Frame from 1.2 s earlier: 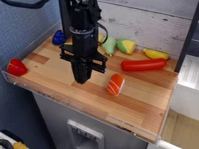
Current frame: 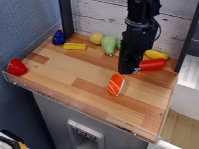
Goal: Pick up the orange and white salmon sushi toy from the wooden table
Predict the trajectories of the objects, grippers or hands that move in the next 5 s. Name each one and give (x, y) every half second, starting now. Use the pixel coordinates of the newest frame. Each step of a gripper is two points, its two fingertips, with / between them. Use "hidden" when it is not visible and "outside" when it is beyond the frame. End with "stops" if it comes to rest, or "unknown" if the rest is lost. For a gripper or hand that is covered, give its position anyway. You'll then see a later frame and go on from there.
orange and white salmon sushi toy: (116, 84) (116, 84) (111, 86) (106, 89) (105, 92) (109, 79) (107, 56) (86, 34) (58, 20) (47, 27) (40, 40)
black robot gripper: (125, 72)/(126, 74) (121, 73)/(125, 76) (111, 79)/(120, 87) (111, 82)/(120, 93) (111, 86)/(118, 97) (111, 73)/(123, 81) (102, 51)/(119, 55) (82, 30)/(98, 34) (60, 15)/(72, 21) (49, 22)/(60, 28) (41, 35)/(53, 40)

